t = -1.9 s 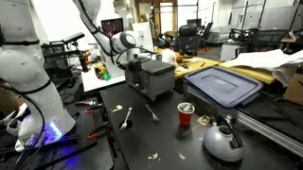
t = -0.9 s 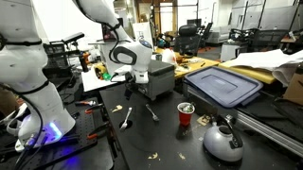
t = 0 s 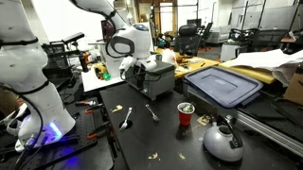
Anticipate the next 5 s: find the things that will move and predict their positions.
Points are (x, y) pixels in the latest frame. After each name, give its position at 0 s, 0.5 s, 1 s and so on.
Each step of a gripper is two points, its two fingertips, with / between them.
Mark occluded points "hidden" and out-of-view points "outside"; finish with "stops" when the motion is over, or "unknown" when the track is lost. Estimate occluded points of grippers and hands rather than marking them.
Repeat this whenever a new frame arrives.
gripper: (141, 90)/(143, 81) (138, 90)/(140, 81) (133, 87)/(137, 77) (130, 82)/(134, 72) (133, 84)/(136, 76) (142, 84)/(143, 75) (149, 78)/(146, 70) (152, 80)/(146, 73) (150, 81)/(144, 73) (148, 83)/(142, 75) (146, 85)/(140, 77)

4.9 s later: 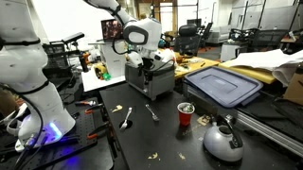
gripper: (146, 84)/(140, 76) (145, 86)/(139, 78) (143, 87)/(140, 81) (143, 85)/(143, 84) (143, 85)/(143, 84) (143, 85)/(142, 83) (143, 85)/(142, 83) (143, 84)/(142, 82) (141, 84)/(140, 75) (139, 86)/(138, 74) (144, 85)/(140, 73)

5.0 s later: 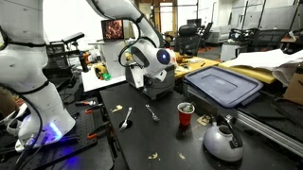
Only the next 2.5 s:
gripper: (144, 85)/(140, 73) (144, 76)/(137, 66) (146, 68)/(138, 63) (148, 58)/(141, 56) (146, 49)/(140, 49) (142, 40)/(137, 40)

